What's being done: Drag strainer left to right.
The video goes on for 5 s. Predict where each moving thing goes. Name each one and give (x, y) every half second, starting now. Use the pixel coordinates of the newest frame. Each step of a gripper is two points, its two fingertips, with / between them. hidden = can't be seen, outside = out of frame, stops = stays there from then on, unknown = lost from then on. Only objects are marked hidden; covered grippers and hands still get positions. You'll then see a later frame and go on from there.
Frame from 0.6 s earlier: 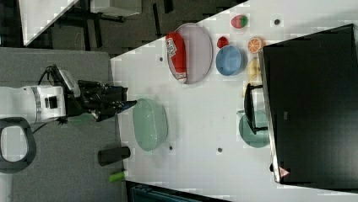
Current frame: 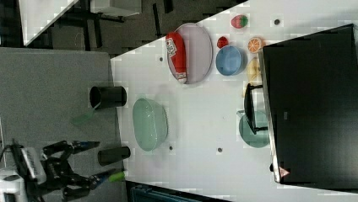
green oval strainer: (150, 124) (150, 124) (150, 124) (150, 124) (153, 124) (155, 124) (159, 124) (164, 123) (177, 121) (191, 119) (204, 118)
black robot gripper: (100, 143)/(116, 170) (110, 136)/(122, 160) (120, 129)/(128, 150) (132, 124)/(137, 143) (144, 119)/(148, 139) (155, 115)/(159, 136) (162, 112)/(166, 135) (167, 111)/(170, 135) (182, 108)/(185, 134) (198, 106)/(201, 132) (211, 103)/(214, 131)

